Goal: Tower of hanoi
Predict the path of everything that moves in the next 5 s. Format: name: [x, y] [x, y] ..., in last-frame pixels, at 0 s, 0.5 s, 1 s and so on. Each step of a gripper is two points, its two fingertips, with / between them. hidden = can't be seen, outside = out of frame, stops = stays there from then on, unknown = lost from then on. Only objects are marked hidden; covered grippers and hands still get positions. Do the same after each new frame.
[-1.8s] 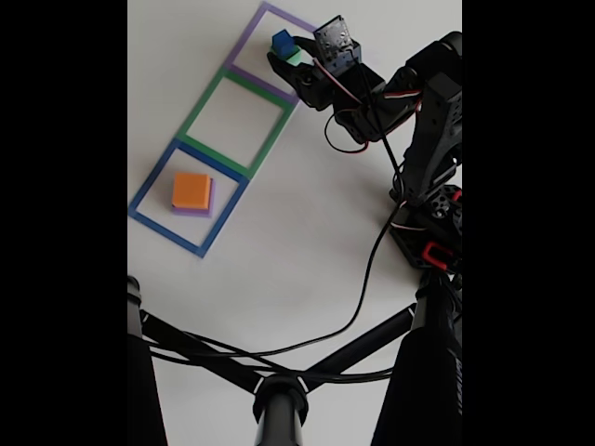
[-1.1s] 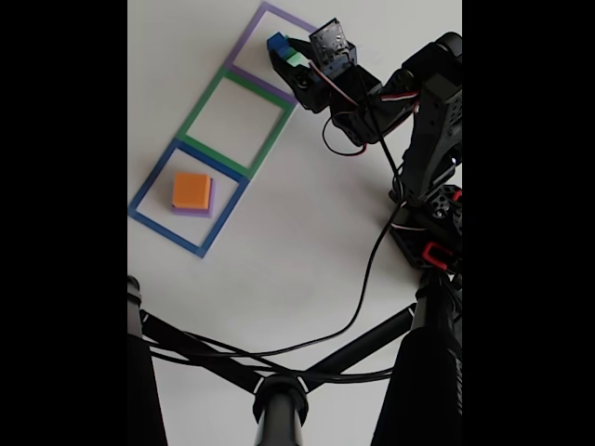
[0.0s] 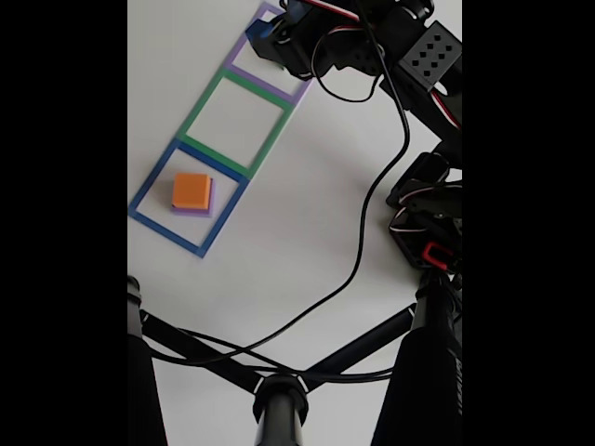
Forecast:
small blue cube: [259, 33] [275, 59] [269, 82] [254, 93] [246, 104] [247, 112] [246, 119] stops
black robot gripper: [252, 41]/[268, 26] [267, 68]/[282, 52] [261, 94]/[275, 71] [248, 103]/[262, 83] [241, 112]/[254, 95] [241, 121]/[254, 103] [239, 128]/[251, 109] [230, 135]/[249, 105] [258, 94]/[272, 76] [312, 55]/[320, 48] [374, 29]/[380, 26]

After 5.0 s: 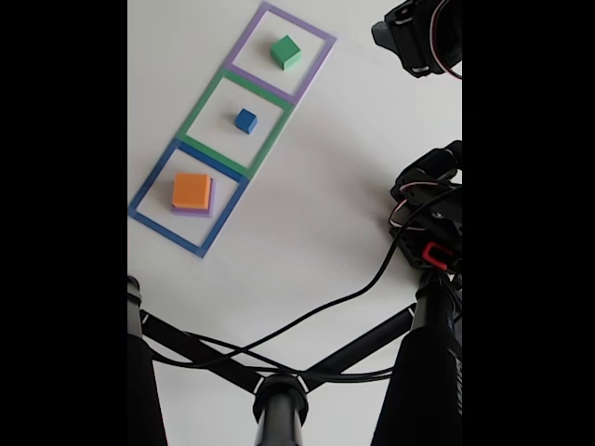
green cube: [285, 52] [285, 52] [285, 52] [285, 52] [285, 52] [285, 52] [285, 52] [285, 52] [281, 48] [274, 42] [269, 25]
black robot gripper: [374, 29]/[380, 26] [326, 46]/[361, 24] [295, 65]/[337, 37] [280, 71]/[323, 42] [275, 68]/[317, 40] [269, 65]/[310, 38] [265, 65]/[303, 39] [268, 64]/[301, 42] [268, 59]/[297, 40] [263, 52]/[289, 35] [258, 35]/[284, 19]

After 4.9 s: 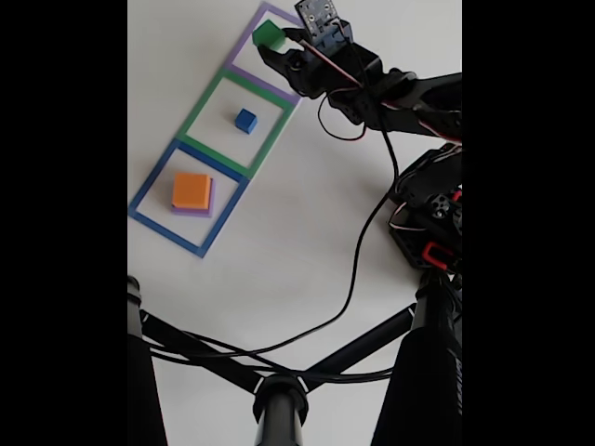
green cube: [269, 36] [275, 24] [261, 74] [247, 125] [210, 157] [188, 176] [185, 185] [187, 185] stops
black robot gripper: [259, 46]/[283, 31] [267, 38]/[290, 17] [255, 90]/[273, 60] [244, 144]/[255, 105] [208, 175]/[217, 138] [187, 192]/[196, 158] [185, 199]/[192, 168] [186, 200]/[193, 168] [188, 195]/[194, 165] [184, 189]/[192, 154] [180, 182]/[190, 142]

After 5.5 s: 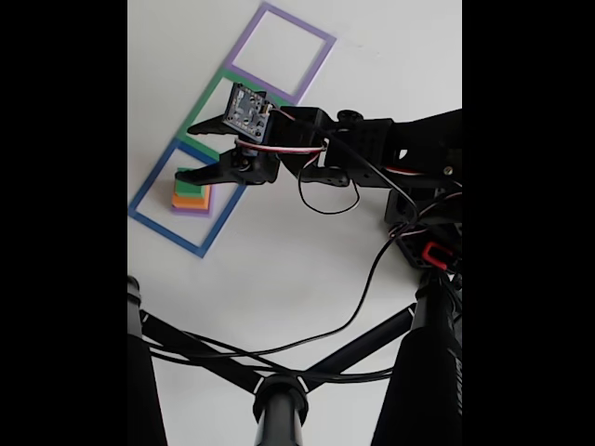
black robot gripper: [176, 176]/[188, 131] [248, 109]/[256, 86] [271, 92]/[283, 72] [262, 108]/[283, 78] [253, 124]/[282, 85] [248, 131]/[277, 92] [244, 138]/[271, 99] [232, 138]/[256, 100] [231, 136]/[252, 104] [232, 134]/[249, 107] [236, 128]/[249, 108]

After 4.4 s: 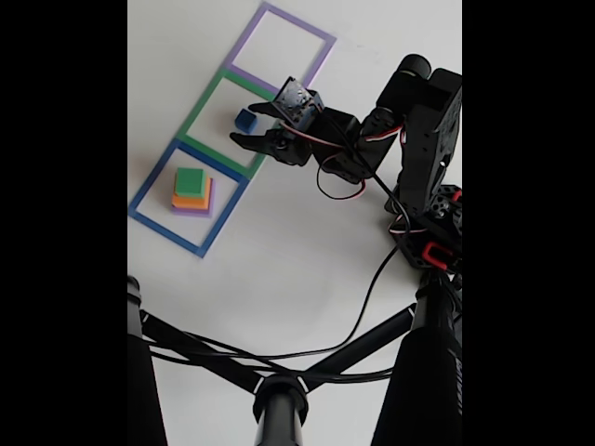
small blue cube: [245, 121] [246, 120] [243, 114] [232, 93] [234, 90] [248, 120] [236, 144] [198, 158] [183, 166] [184, 170] [186, 176]
black robot gripper: [231, 136]/[249, 107] [236, 129]/[249, 108] [234, 121]/[245, 104] [221, 101]/[234, 82] [222, 101]/[234, 76] [236, 134]/[245, 104] [225, 159]/[231, 129] [189, 170]/[195, 144] [175, 178]/[180, 152] [176, 181]/[181, 156] [178, 186]/[183, 162]

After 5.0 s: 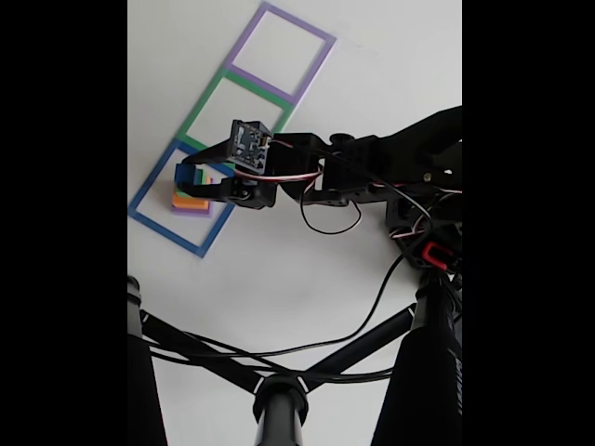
black robot gripper: [178, 186]/[183, 162] [180, 188]/[184, 164] [177, 199]/[185, 164] [162, 193]/[172, 148] [166, 149]/[172, 122] [202, 94]/[207, 81] [247, 46]/[253, 36] [267, 51]/[272, 45] [271, 87]/[274, 85] [276, 114]/[278, 113] [296, 144]/[298, 142]

